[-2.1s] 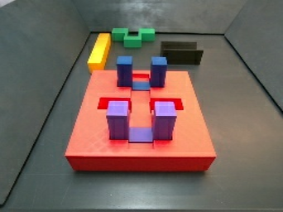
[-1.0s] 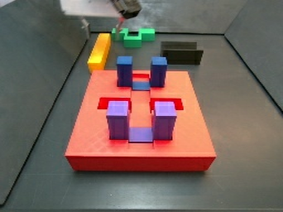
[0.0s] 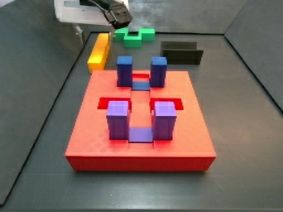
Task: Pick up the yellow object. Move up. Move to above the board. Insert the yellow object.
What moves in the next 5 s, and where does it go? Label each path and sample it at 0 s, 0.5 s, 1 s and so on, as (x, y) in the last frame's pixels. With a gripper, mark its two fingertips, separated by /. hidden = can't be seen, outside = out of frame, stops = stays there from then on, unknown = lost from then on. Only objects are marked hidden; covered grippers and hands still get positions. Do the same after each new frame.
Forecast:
yellow bar: (100, 52) (100, 52) (99, 52) (98, 52) (97, 52) (97, 50) (96, 31) hidden hidden hidden hidden
gripper: (109, 45)/(83, 43) (110, 50)/(85, 49) (104, 53)/(93, 52) (105, 53)/(94, 52) (104, 53)/(93, 53) (103, 50)/(92, 50) (102, 29)/(90, 29) outside outside outside outside

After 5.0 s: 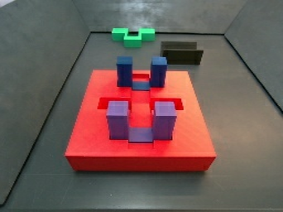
yellow bar: hidden (167, 2) (162, 31) (158, 59) (152, 73) (145, 77) (141, 80) (142, 82) (145, 85) (145, 89) (143, 98)
gripper: outside outside (169, 39)/(145, 39) (164, 66)/(142, 65) (161, 70)/(140, 70) (157, 74)/(136, 73) (151, 75)/(129, 74) (151, 80)/(130, 79) (153, 79)/(133, 78) (154, 83)/(133, 82) (150, 96)/(131, 95)

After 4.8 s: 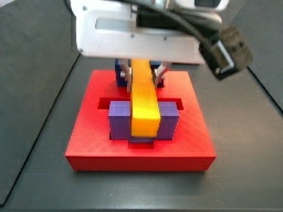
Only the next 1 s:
yellow bar: (143, 94) (142, 105) (142, 106)
gripper: (151, 91)/(131, 90) (150, 100)/(131, 99) (150, 100)/(131, 99)

